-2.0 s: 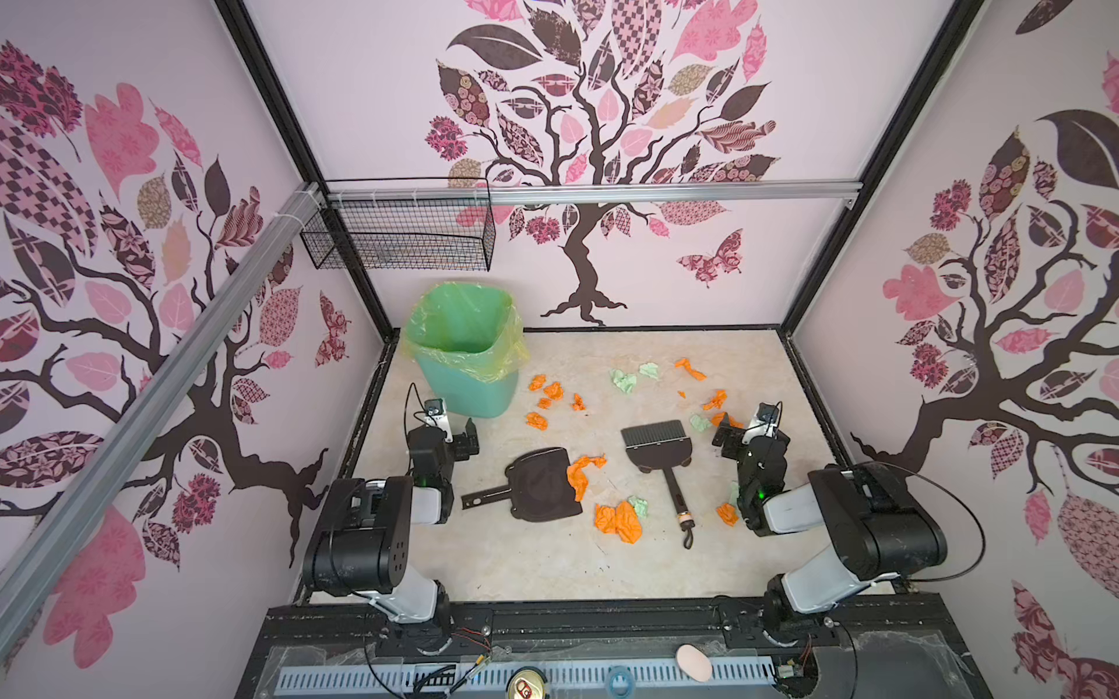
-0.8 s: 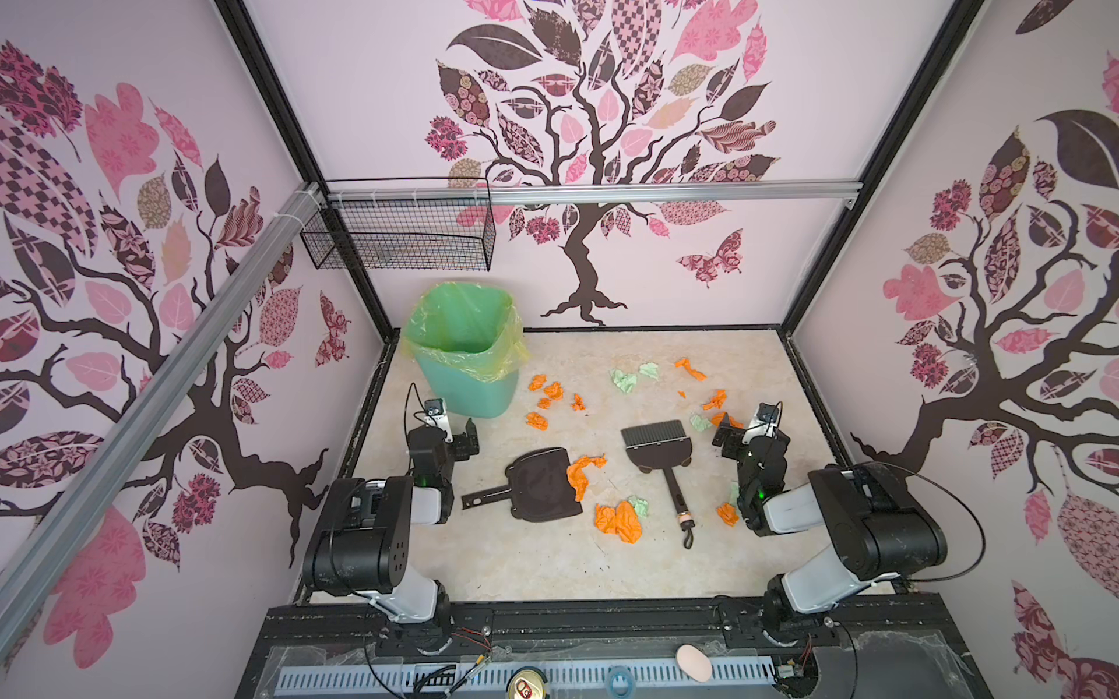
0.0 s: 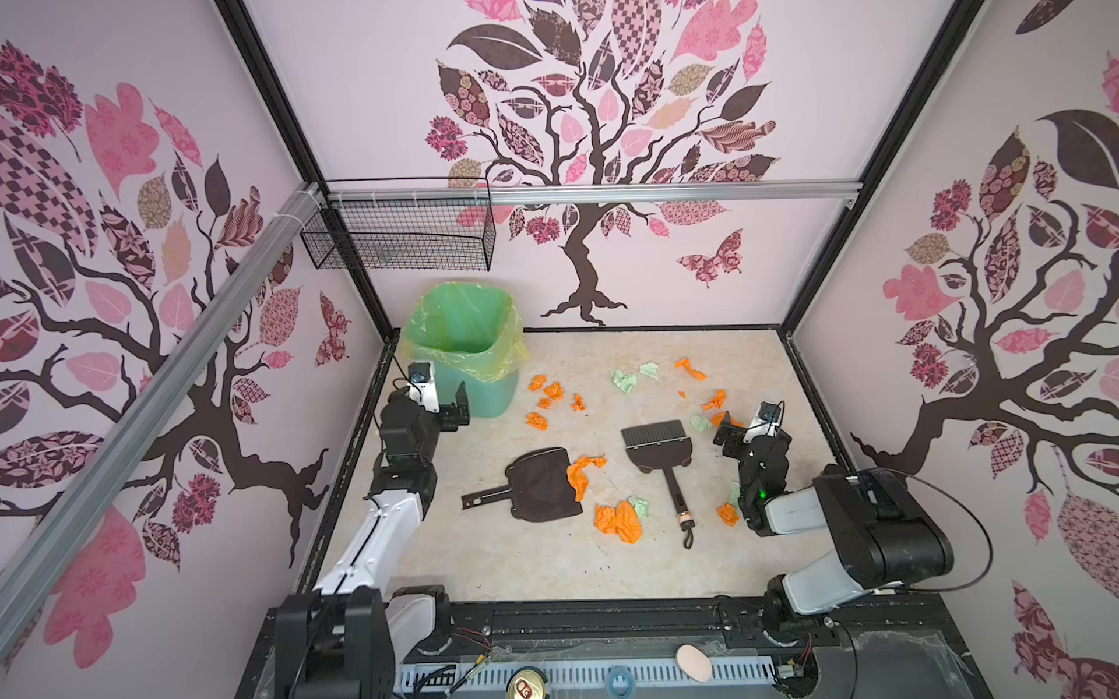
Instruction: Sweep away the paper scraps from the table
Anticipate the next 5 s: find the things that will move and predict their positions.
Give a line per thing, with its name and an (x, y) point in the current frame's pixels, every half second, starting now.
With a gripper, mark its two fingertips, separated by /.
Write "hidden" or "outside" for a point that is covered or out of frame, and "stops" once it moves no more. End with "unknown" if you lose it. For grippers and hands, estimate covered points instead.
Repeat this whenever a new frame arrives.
dark hand brush: (661, 458) (661, 458) (661, 458) (661, 458) (669, 457) (648, 425) (619, 404) (605, 396) (595, 392) stops
robot's left gripper: (417, 385)/(464, 385) (433, 412)/(478, 427) (459, 446)/(494, 460) (462, 450)/(495, 465) (465, 450)/(498, 465) (502, 416)/(524, 428) (552, 415)/(562, 413) (573, 417)/(584, 405) (585, 405)/(592, 397) stops
robot's right gripper: (727, 413)/(770, 423) (711, 400)/(751, 410) (666, 488)/(701, 488) (667, 503)/(697, 502) (676, 503)/(687, 503) (665, 478)/(677, 476) (636, 464)/(648, 460) (623, 455)/(635, 451) (606, 457)/(618, 453) (604, 457)/(617, 452) (640, 463)/(663, 448)

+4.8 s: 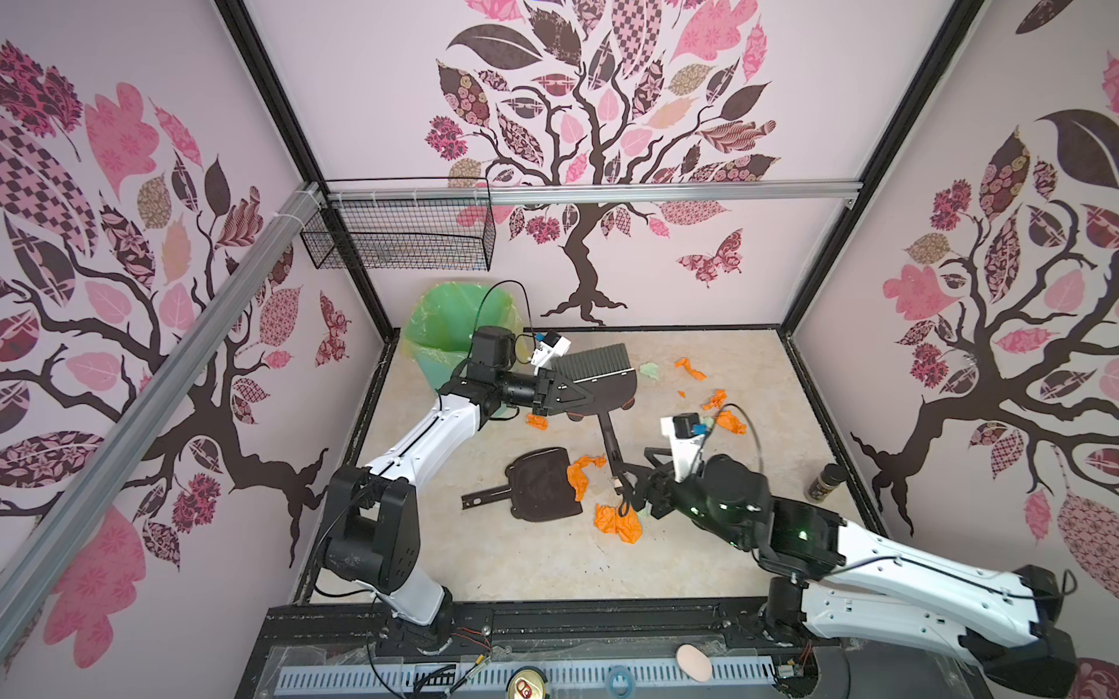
dark hand brush: (598, 391) (602, 382) (606, 374) (608, 367) (607, 366) (604, 360) (595, 351) (574, 341) (565, 336) stops
robot's left gripper: (591, 401)/(593, 399) (592, 391)/(592, 391) (599, 380)/(598, 381) (601, 381)/(601, 381) (601, 379)/(600, 379) (598, 373)/(598, 373) (590, 364)/(589, 363) (566, 351)/(566, 350) stops
robot's right gripper: (612, 466)/(642, 452) (633, 463)/(645, 449) (610, 461)/(613, 447) (610, 454)/(612, 444) (616, 455)/(618, 443) (615, 456)/(616, 444) (621, 452)/(621, 439) (621, 435)/(624, 420) (608, 427)/(613, 414) (614, 418)/(620, 406) (654, 442)/(655, 421)

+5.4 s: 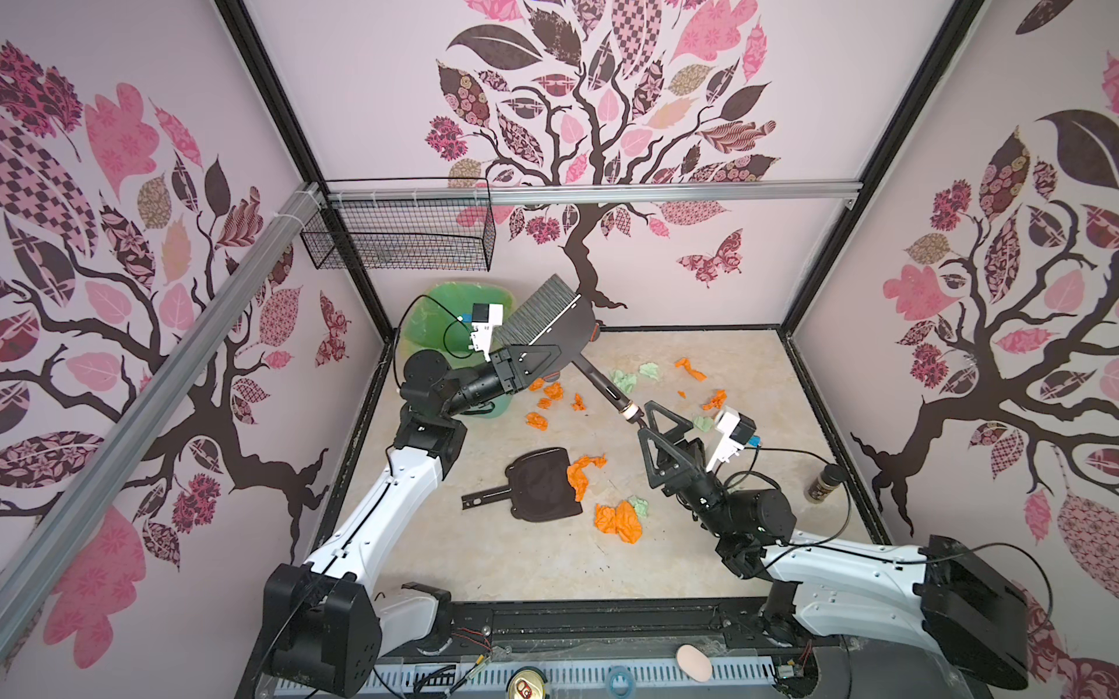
robot's right gripper: (643, 430)/(648, 404) (610, 412)/(620, 394) (609, 397)/(616, 384) (606, 384)/(610, 373) (600, 381)/(602, 373) (600, 380)/(601, 375) (611, 399)/(613, 393) (629, 393)/(632, 381) (620, 394)/(621, 383) (611, 387)/(612, 380) (610, 385)/(610, 380)

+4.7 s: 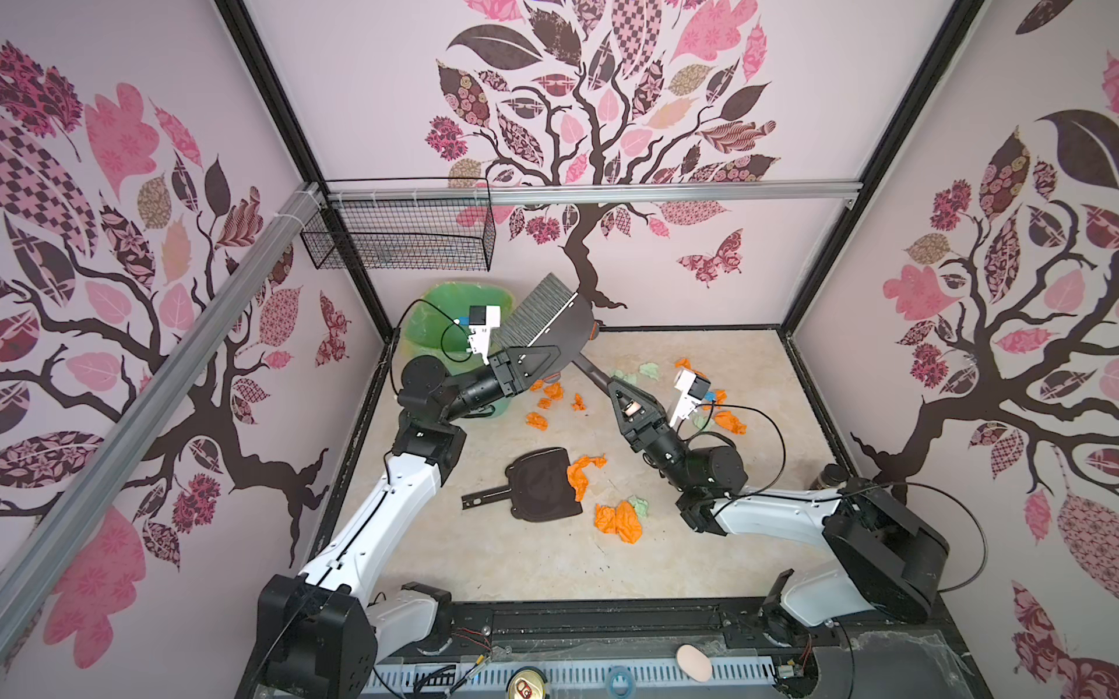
dark hand brush: (556, 336) (561, 348) (587, 360) (656, 409) (647, 397) (653, 410) (656, 418) (656, 421) stops
robot's left gripper: (559, 353)/(560, 351) (558, 360)/(564, 356) (529, 378)/(554, 400) (483, 488)/(489, 538) (481, 501)/(479, 541) (485, 487)/(485, 519) (486, 468)/(487, 499) (485, 481)/(484, 510) (487, 469)/(486, 497) stops
robot's right gripper: (610, 384)/(610, 380) (610, 386)/(611, 382) (645, 390)/(651, 388) (661, 401)/(676, 399) (655, 382)/(669, 375) (643, 394)/(655, 387) (643, 400)/(655, 393) stops

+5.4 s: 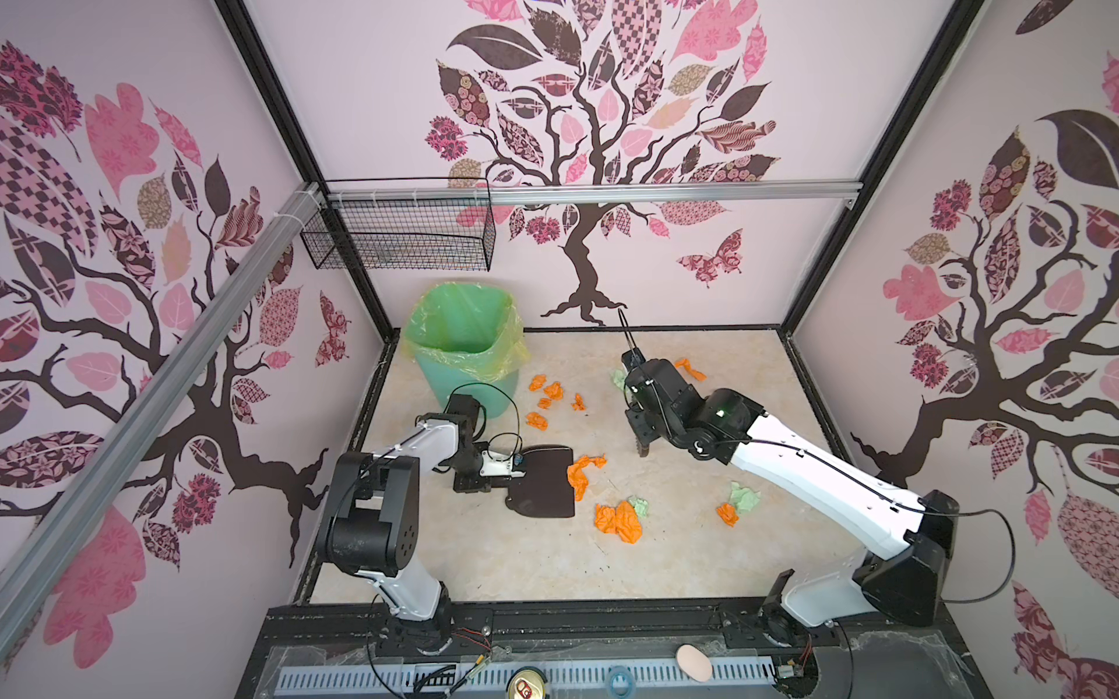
dark hand brush: (645, 426) (605, 392) (567, 366) (542, 374) (554, 394) (590, 419) (595, 368) (586, 370) (607, 409) (644, 392) (693, 394)
dark dustpan: (533, 481) (526, 490) (517, 498) (506, 500) (507, 500) (509, 500) (509, 501) (510, 502) (507, 500) (505, 493) (502, 483)
small orange paper scrap: (537, 383) (537, 383) (537, 383) (536, 382) (538, 383) (571, 405) (579, 413) (579, 414) (598, 424) (616, 435) (628, 442)
small orange paper scrap: (553, 390) hidden hidden (553, 390) (554, 391) (596, 404) (599, 411) (600, 412) (611, 419) (629, 434) (642, 444)
tiny orange paper scrap: (544, 402) (544, 402) (544, 402) (544, 402) (546, 404) hidden (607, 447) (607, 447) (607, 447) (615, 456) (621, 461)
small orange paper scrap: (577, 404) (577, 404) (577, 404) (577, 404) (580, 405) (601, 418) (626, 430) (629, 432) (629, 432) (642, 443) (650, 451)
small orange paper scrap: (537, 421) (537, 421) (537, 421) (537, 421) (543, 426) (581, 453) (602, 466) (605, 467) (605, 467) (610, 477) (614, 484)
twisted orange paper scrap: (591, 461) (591, 461) (591, 461) (591, 461) (591, 461) (596, 462) (615, 470) (619, 472) (619, 472) (626, 480) (631, 486)
robot's left gripper: (488, 478)/(487, 489) (475, 487)/(476, 500) (462, 510)/(463, 522) (451, 514)/(453, 527) (453, 514)/(455, 527) (453, 515)/(455, 527) (454, 517)/(456, 530) (455, 519)/(456, 531) (455, 517)/(457, 529) (457, 507)/(458, 518) (451, 479)/(450, 491)
robot's right gripper: (637, 407)/(650, 401) (639, 402)/(653, 398) (577, 343)/(588, 344) (556, 351)/(567, 353) (566, 374)/(576, 376) (607, 401)/(618, 402) (622, 367)/(634, 369) (605, 348)/(614, 353) (630, 394)/(639, 398) (668, 414)/(679, 417) (699, 366)/(713, 363)

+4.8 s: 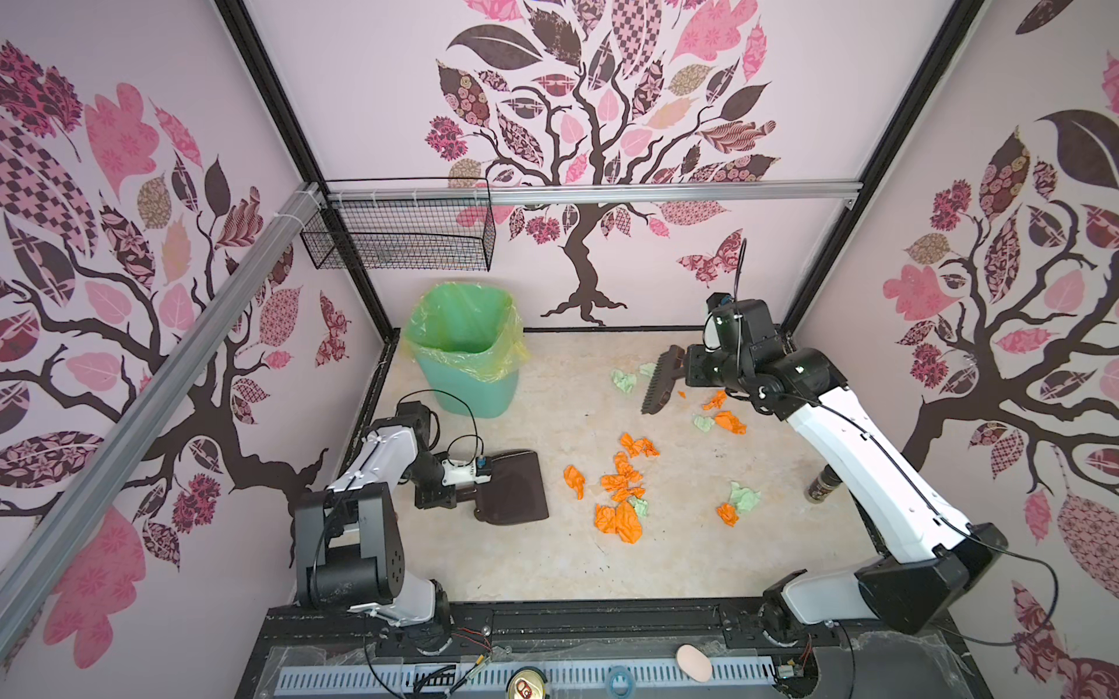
dark hand brush: (670, 377) (691, 416) (663, 440) (633, 456) (589, 466) (584, 463) (585, 458) (587, 453) (594, 444) (607, 428) (654, 439)
dark dustpan: (504, 488) (509, 481) (523, 482) (537, 481) (548, 481) stops
small orange paper scrap: (628, 442) (628, 442) (627, 444) (611, 450) (568, 451) hidden hidden hidden (560, 441) (558, 446) (549, 446)
small orange paper scrap: (642, 444) (642, 444) (640, 446) (620, 456) (578, 467) (568, 468) stops
tiny orange paper scrap: (621, 461) (621, 461) (621, 461) (605, 465) (560, 475) (554, 474) (554, 474) (553, 475) stops
small orange paper scrap: (650, 451) (650, 451) (648, 451) (642, 453) hidden (598, 474) (594, 476) (591, 478) (590, 479) (591, 479) (601, 484)
small orange paper scrap: (614, 484) (614, 484) (614, 484) (600, 486) (560, 493) stops
twisted orange paper scrap: (631, 486) (631, 486) (631, 486) (618, 489) (580, 494) (577, 486) (577, 484) (577, 482) (577, 479) stops
robot's left gripper: (452, 494)/(452, 506) (464, 470)/(462, 482) (473, 476)/(472, 488) (486, 478)/(485, 489) (496, 480)/(496, 492) (503, 478)/(503, 489) (502, 480)/(503, 491) (502, 480)/(503, 491) (502, 479)/(503, 491) (505, 477)/(507, 488) (496, 480)/(498, 491)
robot's right gripper: (684, 360)/(697, 361) (674, 397)/(686, 390) (648, 419)/(658, 411) (615, 435)/(625, 427) (575, 440)/(586, 431) (578, 426)/(590, 418) (604, 395)/(615, 387) (582, 421)/(591, 412) (569, 430)/(579, 421) (602, 405)/(614, 397) (653, 416)/(665, 410)

